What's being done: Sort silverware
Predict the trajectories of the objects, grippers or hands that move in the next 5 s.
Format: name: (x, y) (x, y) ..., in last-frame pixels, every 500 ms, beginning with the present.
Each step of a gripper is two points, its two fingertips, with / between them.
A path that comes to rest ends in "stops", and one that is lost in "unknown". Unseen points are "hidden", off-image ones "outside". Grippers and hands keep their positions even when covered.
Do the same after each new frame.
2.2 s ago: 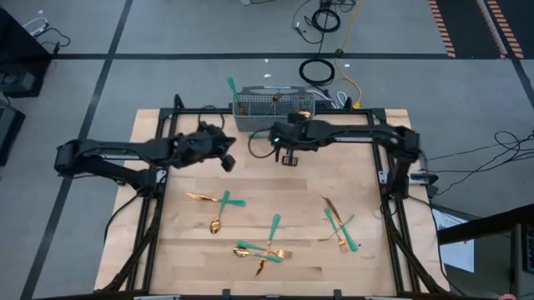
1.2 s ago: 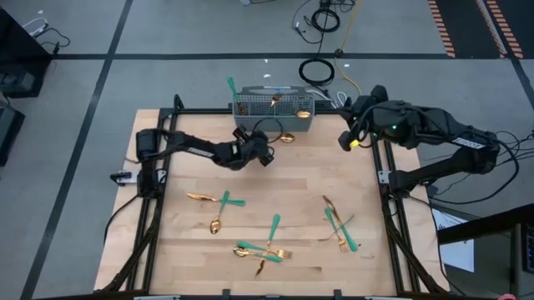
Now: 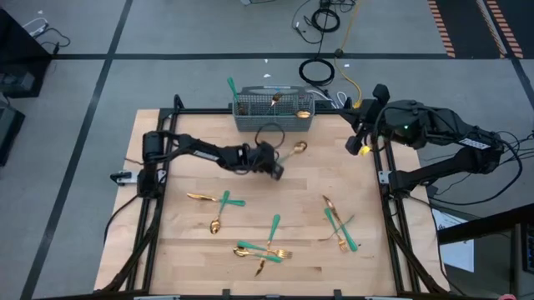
gold spoon with green handle: (289, 157) (289, 177) (289, 177) (289, 177) (289, 177) (288, 177) (285, 165) (283, 131) (280, 98) (282, 88) (286, 94)
robot's left gripper: (275, 168)/(275, 168) (276, 173)/(276, 174) (235, 154)/(236, 154) (215, 144)/(216, 145) (212, 145)/(213, 146) (211, 144)/(211, 145) (209, 137)/(209, 138) (208, 135)/(208, 136) (204, 128)/(205, 129) stops
robot's right gripper: (338, 112)/(338, 112) (319, 142)/(319, 141) (292, 167)/(294, 160) (288, 170)/(296, 169) (285, 170)/(294, 170) (282, 174)/(291, 175) (289, 176)/(289, 176) (285, 160)/(285, 160) (295, 94)/(295, 94) (271, 81)/(271, 81) (289, 91)/(289, 91)

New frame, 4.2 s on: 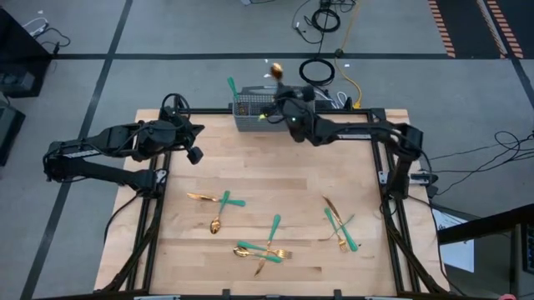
gold spoon with green handle: (279, 84) (283, 90) (287, 97) (288, 102) (286, 105) (283, 109) (281, 112) stops
robot's right gripper: (279, 83)/(279, 83) (279, 83)/(279, 83) (286, 97)/(286, 97) (284, 104)/(286, 104) (283, 99)/(292, 96) (286, 110)/(295, 106) (279, 110)/(293, 104) (309, 190)/(320, 184) (330, 237)/(332, 222) (329, 242)/(328, 226) (330, 243)/(330, 231)

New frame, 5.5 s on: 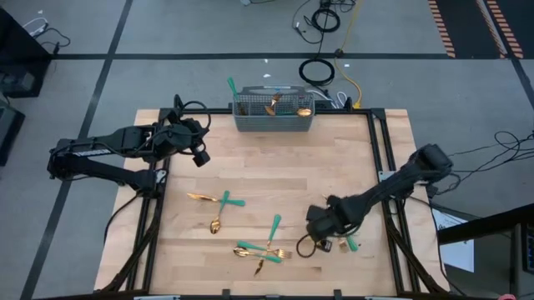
gold fork with green handle: hidden hidden (243, 95) (244, 100) (244, 105) stops
robot's right gripper: (320, 227)/(320, 227) (278, 117)/(278, 117) (244, 91)/(244, 91) (242, 94)/(242, 94) (244, 99)/(244, 99) (243, 103)/(249, 99) (252, 112)/(261, 102) (318, 203)/(328, 195) (331, 236)/(343, 233) (321, 249)/(331, 243) (296, 254)/(302, 245)

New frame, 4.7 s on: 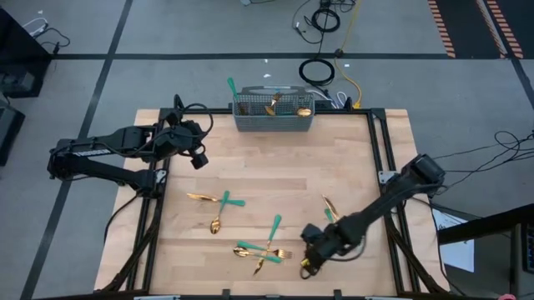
gold fork with green handle: (265, 249) (265, 249) (265, 249) (265, 249) (265, 249) (266, 236) (274, 207) (291, 155) (280, 140) (270, 126) (261, 114)
gold spoon with green handle: (257, 255) (257, 255) (257, 255) (257, 255) (257, 255) (248, 248) (241, 244) stops
robot's right gripper: (308, 261)/(314, 252) (290, 260)/(297, 253) (285, 254)/(294, 249) (286, 258)/(295, 253) (284, 258)/(292, 254) (287, 251)/(287, 251) (294, 216)/(294, 216) (302, 138)/(302, 138) (304, 73)/(304, 73) (292, 84)/(292, 84) (279, 92)/(279, 92)

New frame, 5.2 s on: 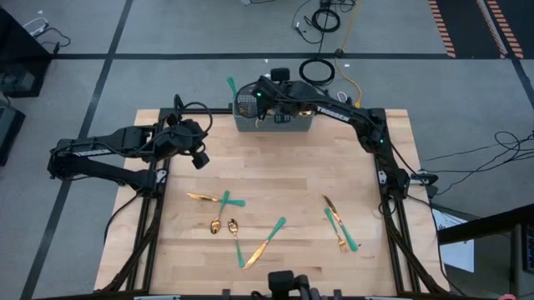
gold spoon with green handle: (219, 212) (219, 212) (219, 212) (219, 212) (219, 212) (219, 212) (224, 208) (238, 174) (245, 106) (254, 85) (276, 93)
robot's left gripper: (207, 133)/(207, 134) (217, 149)/(217, 150) (220, 185)/(221, 185) (221, 212)/(222, 212) (219, 215)/(223, 219) (217, 213)/(223, 218) (216, 215)/(217, 215) (242, 174)/(242, 174) (251, 99)/(251, 99) (272, 92)/(272, 92) (281, 86)/(280, 85)
robot's right gripper: (279, 94)/(279, 90) (288, 73)/(294, 60) (323, 64)/(332, 50) (328, 78)/(335, 64) (327, 81)/(333, 67) (324, 86)/(330, 71) (324, 86)/(329, 71) (325, 81)/(332, 68) stops

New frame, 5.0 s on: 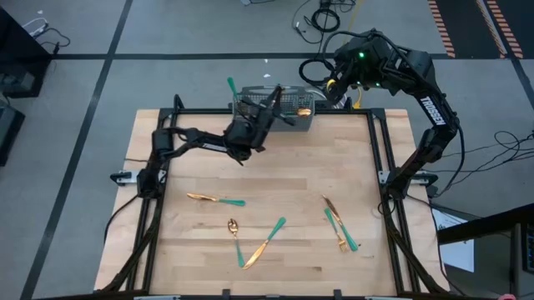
gold spoon with green handle: (276, 93) (287, 99) (303, 102) (303, 102) (302, 102) (301, 103) (298, 105) (296, 107) (293, 109) stops
robot's left gripper: (281, 86)/(280, 85) (289, 92)/(289, 92) (307, 97)/(306, 96) (309, 95)/(308, 94) (303, 96)/(302, 95) (296, 96)/(296, 95) (296, 102)/(295, 101) (292, 104)/(292, 104) (294, 103)/(291, 101) (295, 103)/(289, 99) (309, 104)/(302, 98)
robot's right gripper: (325, 79)/(335, 70) (326, 79)/(336, 70) (335, 69)/(345, 59) (346, 67)/(357, 57) (347, 67)/(357, 56) (347, 67)/(357, 57) (347, 67)/(357, 57) (346, 67)/(357, 57) stops

